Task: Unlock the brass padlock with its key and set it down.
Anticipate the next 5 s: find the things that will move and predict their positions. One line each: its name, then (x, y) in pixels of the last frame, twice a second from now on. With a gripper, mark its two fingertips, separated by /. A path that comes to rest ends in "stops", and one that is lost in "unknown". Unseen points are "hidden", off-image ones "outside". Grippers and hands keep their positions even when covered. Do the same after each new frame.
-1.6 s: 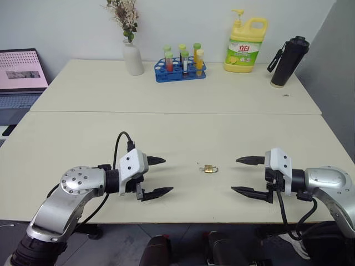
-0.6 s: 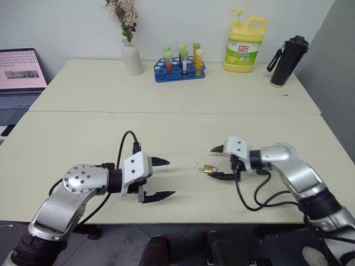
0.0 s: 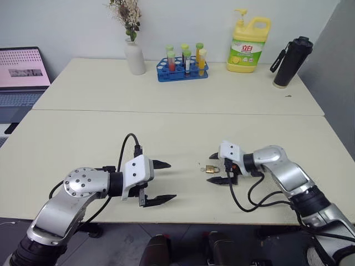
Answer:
brass padlock: (210, 169) (208, 168) (209, 165) (220, 152) (216, 148) (212, 148) stops
small silver key: (202, 169) (200, 168) (201, 165) (212, 151) (208, 148) (204, 148) stops
left gripper: (171, 166)/(177, 195) (173, 165)/(178, 194) (175, 161)/(181, 190) (180, 147)/(189, 171) (191, 141)/(200, 161) (200, 139)/(206, 156) (206, 148)/(207, 151) (205, 149)/(206, 152) (203, 148)/(204, 152) (200, 141)/(203, 153) (200, 144)/(203, 152)
right gripper: (209, 158)/(206, 180) (206, 161)/(204, 175) (206, 161)/(204, 169) (216, 147)/(217, 156) (213, 143)/(214, 152) (209, 143)/(210, 152) (208, 144)/(209, 153) stops

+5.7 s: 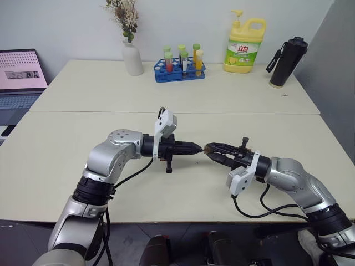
left gripper: (202, 148)/(202, 150) (202, 147)/(203, 149) (204, 145)/(204, 147) (197, 139)/(202, 155) (205, 137)/(209, 152) (206, 140)/(209, 149) (207, 141)/(209, 148) (207, 141)/(209, 149) (207, 141)/(210, 149) (207, 141)/(209, 149) (207, 145)/(210, 152)
right gripper: (206, 145)/(207, 154) (207, 143)/(207, 153) (208, 141)/(208, 151) (207, 140)/(207, 149) (206, 139)/(206, 149) (207, 139)/(207, 149) (207, 139)/(207, 149) (207, 139)/(208, 151) (208, 137)/(208, 152) (214, 140)/(211, 160) (219, 154)/(218, 166)

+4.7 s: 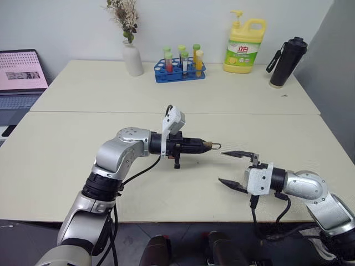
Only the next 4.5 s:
brass padlock: (210, 146) (211, 151) (209, 159) (209, 162) (209, 163) (209, 162) (206, 170) (203, 176) (202, 175) (200, 174)
left gripper: (206, 142)/(209, 149) (208, 147)/(210, 154) (206, 155)/(207, 162) (206, 157)/(208, 165) (206, 158)/(208, 165) (205, 155)/(209, 163) (203, 165)/(206, 171) (200, 172)/(204, 177) (202, 171)/(205, 175) (186, 155)/(197, 169)
right gripper: (221, 153)/(218, 178) (218, 155)/(217, 158) (215, 153)/(216, 156) (214, 159)/(214, 162) (214, 163)/(215, 166) (216, 165)/(217, 168) (215, 163)/(214, 180) (216, 162)/(212, 190) (223, 160)/(220, 188) (225, 160)/(221, 188)

